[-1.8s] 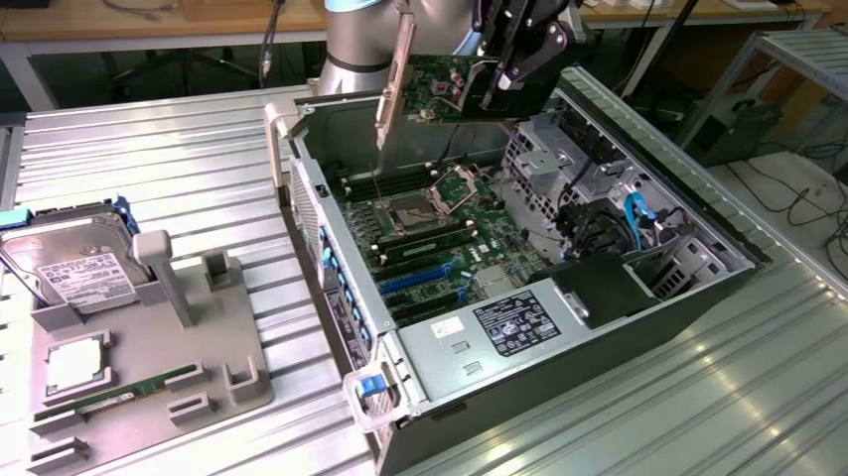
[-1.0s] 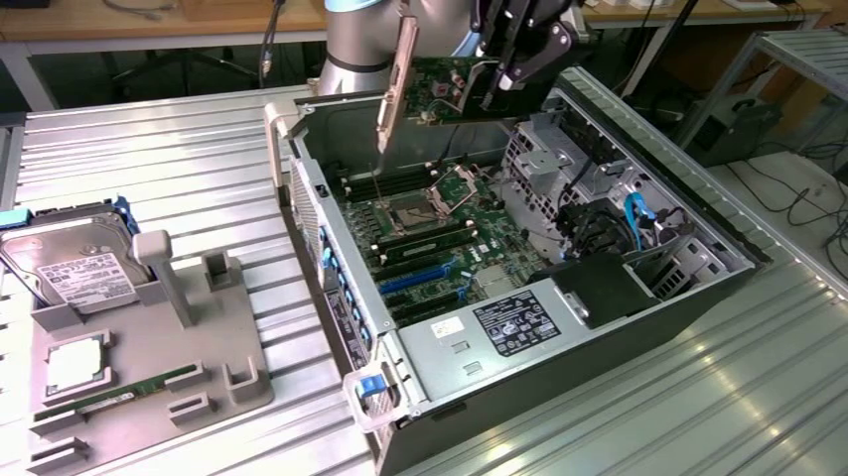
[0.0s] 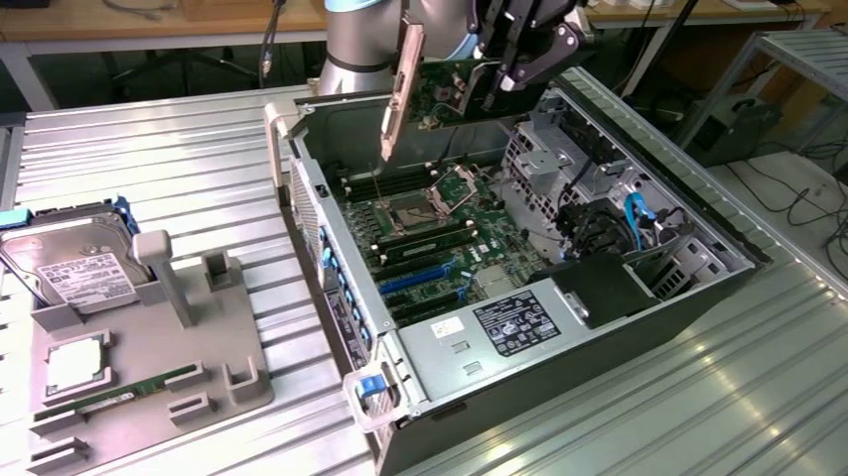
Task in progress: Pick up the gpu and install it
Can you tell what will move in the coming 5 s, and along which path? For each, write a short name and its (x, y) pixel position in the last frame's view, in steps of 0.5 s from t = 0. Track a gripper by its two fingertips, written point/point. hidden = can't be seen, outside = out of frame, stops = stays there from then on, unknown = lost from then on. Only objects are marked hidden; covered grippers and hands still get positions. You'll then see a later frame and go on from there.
green graphics card: (464, 91) (464, 92) (464, 93) (464, 94) (463, 97) (462, 100) (461, 104) (460, 107) (461, 110) (461, 112) (462, 116)
gripper: (481, 91)/(492, 104) (480, 92)/(492, 104) (480, 92)/(492, 104) (479, 92)/(493, 104) (479, 93)/(493, 105) (479, 94)/(493, 105) (477, 99)/(491, 111) (476, 106)/(488, 118) (477, 108)/(488, 120) (478, 111)/(490, 123) (479, 115)/(491, 127)

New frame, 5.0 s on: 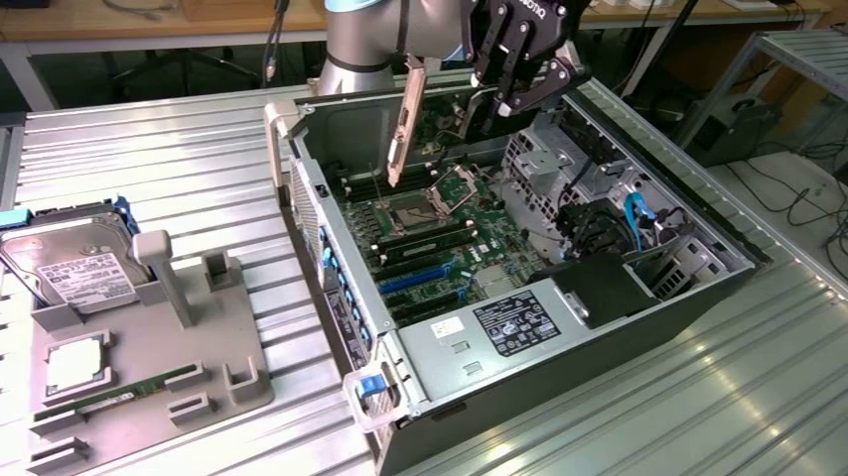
green graphics card: (462, 116) (462, 120) (461, 121) (461, 124) (460, 128) (459, 132) (457, 135) stops
gripper: (479, 115)/(491, 127) (479, 118)/(490, 129) (478, 120)/(490, 132) (478, 122)/(489, 134) (477, 124)/(488, 136) (475, 132)/(486, 144) (475, 135)/(485, 147) stops

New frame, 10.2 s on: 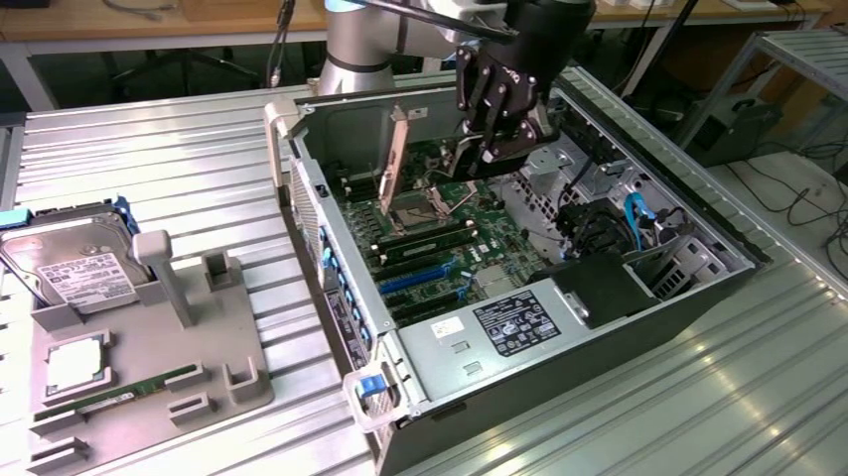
green graphics card: (450, 156) (449, 162) (445, 168) (441, 176) (439, 182) (438, 186) (436, 190) (435, 196) (435, 201) (432, 208) (428, 215)
gripper: (470, 158)/(479, 170) (469, 162)/(477, 174) (464, 168)/(472, 181) (460, 176)/(468, 188) (459, 182)/(467, 194) (458, 185)/(465, 197) (456, 192)/(463, 204) (456, 194)/(463, 206) (455, 199)/(462, 211) (455, 207)/(462, 218) (449, 213)/(456, 225)

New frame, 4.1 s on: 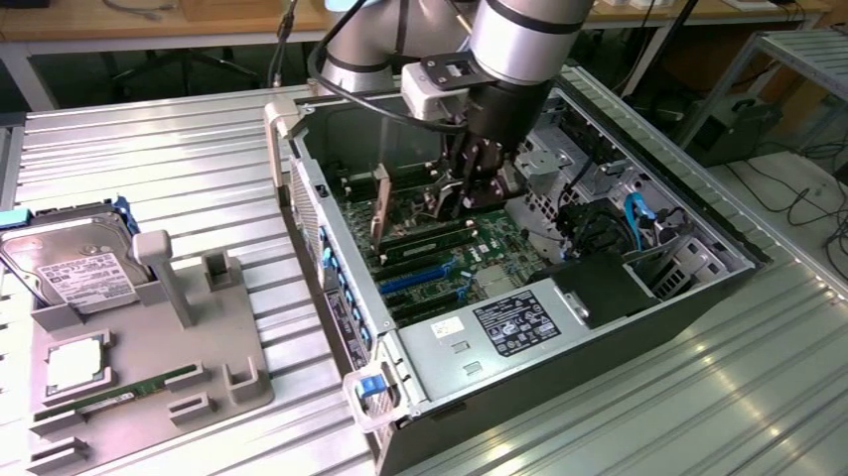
green graphics card: (435, 202) (431, 209) (428, 216) (424, 223) (422, 229) (420, 234) (418, 238) (416, 243) (414, 249) (411, 257) (408, 263)
gripper: (455, 200)/(462, 212) (454, 209)/(462, 220) (447, 215)/(454, 226) (440, 223)/(447, 234) (437, 228)/(444, 239) (435, 233)/(442, 245) (435, 237)/(442, 249) (434, 242)/(440, 253) (431, 247)/(438, 259) (427, 252)/(434, 264) (425, 257)/(431, 269)

